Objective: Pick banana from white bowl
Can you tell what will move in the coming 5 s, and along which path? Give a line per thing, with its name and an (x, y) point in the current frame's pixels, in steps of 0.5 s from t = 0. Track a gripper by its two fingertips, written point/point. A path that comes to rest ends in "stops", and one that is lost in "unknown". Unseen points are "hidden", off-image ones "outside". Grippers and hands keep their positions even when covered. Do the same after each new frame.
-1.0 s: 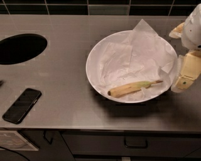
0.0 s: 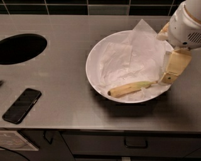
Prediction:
robot gripper: (161, 84)/(157, 38) (154, 81)/(152, 46) (152, 83)/(149, 52) (147, 84)/(144, 56) (142, 86)/(139, 60) (140, 87)/(138, 61) (138, 88)/(137, 63) (136, 89)/(135, 65) (134, 88)/(133, 67) (136, 91)/(134, 69) (137, 95)/(135, 73)

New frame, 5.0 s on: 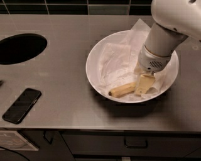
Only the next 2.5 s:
yellow banana: (132, 87) (132, 87) (132, 86) (131, 85) (134, 77) (138, 69)
white paper liner: (134, 66) (133, 66) (132, 66) (134, 66) (136, 67) (138, 69)
robot gripper: (137, 95)/(135, 73) (136, 94)/(134, 76) (136, 91)/(135, 81) (138, 90)/(136, 79) (141, 83)/(140, 70) (144, 76)/(143, 62)

